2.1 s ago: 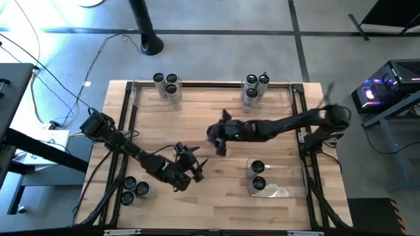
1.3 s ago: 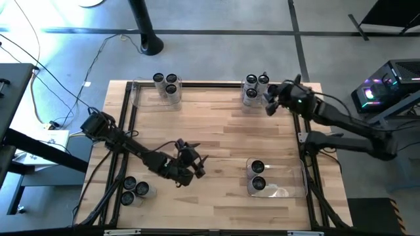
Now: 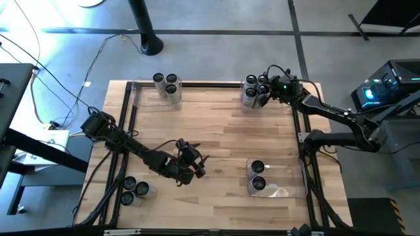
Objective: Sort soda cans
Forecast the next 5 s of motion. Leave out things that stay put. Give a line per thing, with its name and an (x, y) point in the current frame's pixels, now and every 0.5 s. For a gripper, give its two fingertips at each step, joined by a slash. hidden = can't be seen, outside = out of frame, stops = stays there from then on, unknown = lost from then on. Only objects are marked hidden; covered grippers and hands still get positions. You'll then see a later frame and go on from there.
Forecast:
robot's left gripper: (201, 144)/(209, 155) (203, 145)/(210, 156) (201, 154)/(203, 170) (166, 180)/(168, 196) (146, 185)/(150, 200) (149, 182)/(153, 197) (144, 181)/(148, 196) (157, 178)/(161, 190) (204, 153)/(210, 162) (204, 139)/(210, 149) (204, 140)/(211, 153)
robot's right gripper: (256, 91)/(264, 84) (260, 87)/(268, 78) (246, 131)/(245, 117) (238, 138)/(239, 124) (238, 138)/(239, 124) (238, 138)/(239, 124) (238, 139)/(239, 124) (239, 142)/(239, 127) (243, 152)/(242, 138) stops

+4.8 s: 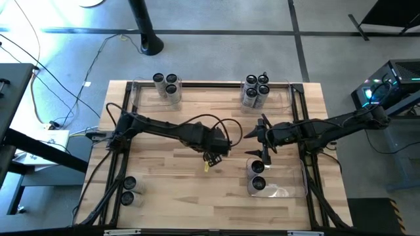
silver soda can: hidden hidden hidden (210, 149) (210, 150) (211, 150) (211, 151) (212, 154) (213, 156) (217, 161) (217, 161)
robot's left gripper: (205, 140)/(211, 151) (204, 140)/(210, 154) (189, 142)/(190, 157) (195, 151)/(199, 161) (198, 139)/(199, 141) (203, 161)/(203, 161) (205, 146)/(205, 146) (206, 161)/(206, 161) (201, 150)/(201, 150) (210, 159)/(210, 159) (210, 159)/(210, 159)
robot's right gripper: (245, 153)/(244, 139) (245, 153)/(244, 139) (245, 153)/(244, 139) (246, 153)/(245, 139) (243, 146)/(244, 132) (243, 146)/(244, 133) (243, 146)/(244, 132) (243, 146)/(244, 132) (232, 153)/(232, 139) (228, 160)/(228, 146) (223, 165)/(224, 151)

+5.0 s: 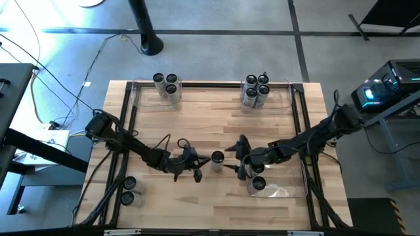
silver soda can: (217, 161) (220, 161) (220, 162) (220, 163) (219, 163) (220, 164) (220, 164) (220, 163) (225, 158) (271, 139) (276, 155)
robot's right gripper: (223, 165)/(224, 151) (220, 164)/(222, 150) (219, 163)/(221, 150) (220, 168)/(220, 154) (217, 169)/(216, 156) (218, 170)/(217, 156) (217, 170)/(216, 157) (218, 170)/(217, 156) (218, 166)/(218, 155) (266, 136)/(269, 124) (275, 165)/(276, 154)

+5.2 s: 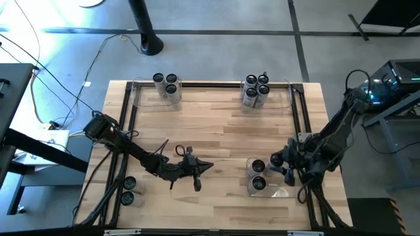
robot's left gripper: (213, 165)/(213, 165) (214, 165)/(214, 165) (213, 164)/(214, 166) (205, 152)/(207, 161) (169, 158)/(173, 169) (137, 185)/(146, 191) (123, 183)/(138, 189) (123, 177)/(138, 183) (128, 177)/(139, 182) (154, 142)/(163, 150) (155, 95)/(164, 102)
robot's right gripper: (271, 167)/(272, 157) (267, 172)/(267, 161) (270, 173)/(270, 157) (267, 166)/(268, 148) (253, 167)/(255, 150) (250, 166)/(252, 150) stops

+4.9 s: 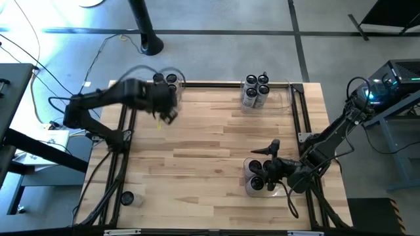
robot's left gripper: (158, 102)/(167, 109) (148, 83)/(157, 89) (155, 83)/(163, 89) (155, 82)/(163, 88) (153, 90)/(161, 95) (156, 89)/(165, 93) (154, 87)/(165, 93) (159, 89)/(170, 98) (163, 163)/(168, 178) (135, 192)/(143, 206) (135, 191)/(137, 208)

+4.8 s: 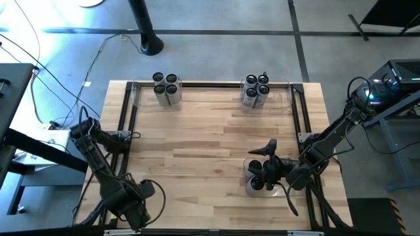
robot's left gripper: (133, 192)/(139, 208) (133, 189)/(132, 206) (125, 189)/(124, 206) (129, 191)/(128, 203) (162, 171)/(166, 181) (192, 142)/(194, 153) (206, 144)/(205, 155) (208, 146)/(207, 157) (205, 155)/(206, 167) stops
robot's right gripper: (248, 169)/(248, 153) (248, 172)/(247, 156) (249, 173)/(247, 156) (249, 173)/(247, 157) (251, 170)/(250, 153) (263, 173)/(262, 155) stops

